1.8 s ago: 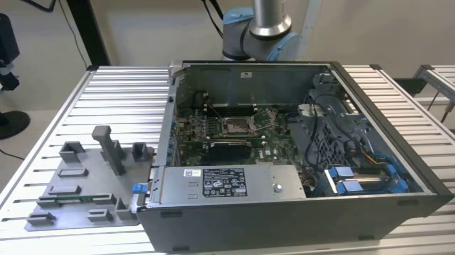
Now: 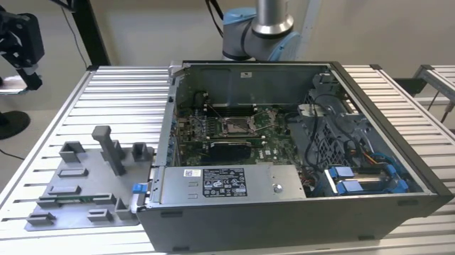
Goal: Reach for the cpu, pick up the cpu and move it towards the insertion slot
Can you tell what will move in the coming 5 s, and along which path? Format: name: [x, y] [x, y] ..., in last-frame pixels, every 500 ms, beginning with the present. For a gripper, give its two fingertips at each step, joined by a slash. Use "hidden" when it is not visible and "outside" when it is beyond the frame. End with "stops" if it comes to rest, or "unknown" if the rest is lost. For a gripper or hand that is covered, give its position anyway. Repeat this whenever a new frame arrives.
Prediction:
square silver CPU: [11, 85] [18, 85] [25, 85] [32, 85] [38, 85] [47, 85] [55, 85] [64, 84] [72, 84] [81, 84] [90, 84]
gripper: [19, 86]/[19, 86] [26, 86]/[26, 86] [33, 86]/[33, 86] [40, 86]/[40, 86] [47, 86]/[47, 86] [54, 86]/[54, 86] [62, 86]/[62, 86] [70, 86]/[70, 86] [78, 86]/[78, 86] [87, 86]/[87, 86] [96, 86]/[96, 86]

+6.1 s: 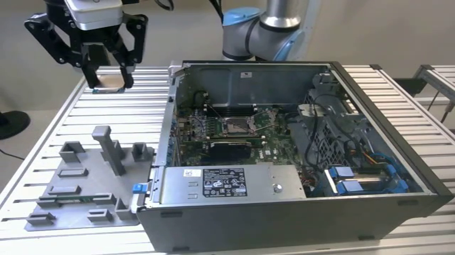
square silver CPU: [109, 84] [117, 84] [126, 83] [136, 83] [146, 83] [154, 82] [162, 82] [170, 82] [177, 82] [185, 82] [196, 81]
gripper: [114, 86]/[114, 86] [122, 86]/[122, 86] [131, 86]/[131, 86] [139, 86]/[139, 86] [147, 86]/[147, 86] [155, 86]/[155, 86] [163, 86]/[163, 86] [170, 86]/[170, 86] [178, 86]/[178, 86] [186, 85]/[186, 85] [193, 85]/[193, 85]

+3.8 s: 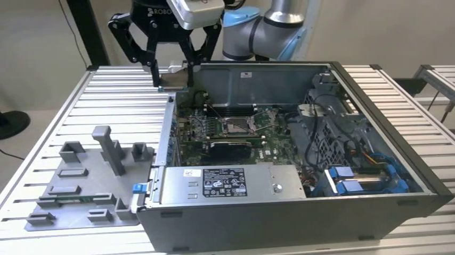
square silver CPU: [173, 82] [182, 82] [191, 81] [202, 81] [213, 81] [224, 80] [232, 80] [248, 80] [257, 80] [262, 80] [261, 79]
gripper: [175, 86]/[175, 86] [183, 86]/[183, 86] [190, 85]/[190, 85] [199, 85]/[199, 85] [209, 85]/[209, 85] [220, 85]/[220, 85] [231, 85]/[231, 85] [244, 85]/[244, 85] [255, 85]/[255, 85] stops

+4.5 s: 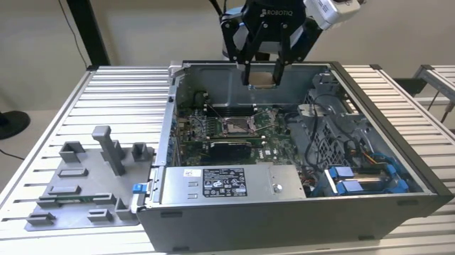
square silver CPU: [262, 80] [261, 79] [261, 79] [261, 78] [261, 77] [260, 74] [259, 70] [259, 67] [258, 63] [258, 61] [257, 59]
gripper: [258, 85]/[258, 85] [258, 84]/[258, 84] [258, 83]/[258, 83] [258, 84]/[258, 84] [258, 82]/[258, 82] [257, 79]/[257, 79] [257, 75]/[257, 75] [257, 71]/[257, 71] [257, 67]/[257, 67] [257, 65]/[257, 65] [256, 63]/[256, 63]

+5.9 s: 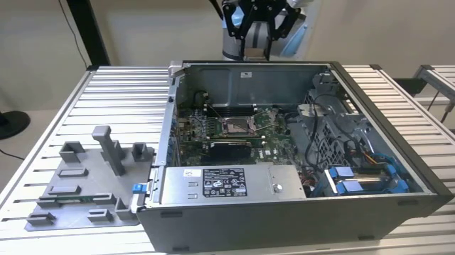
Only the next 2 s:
gripper: [253, 57]/[253, 57] [251, 55]/[251, 55] [249, 52]/[249, 52] stops

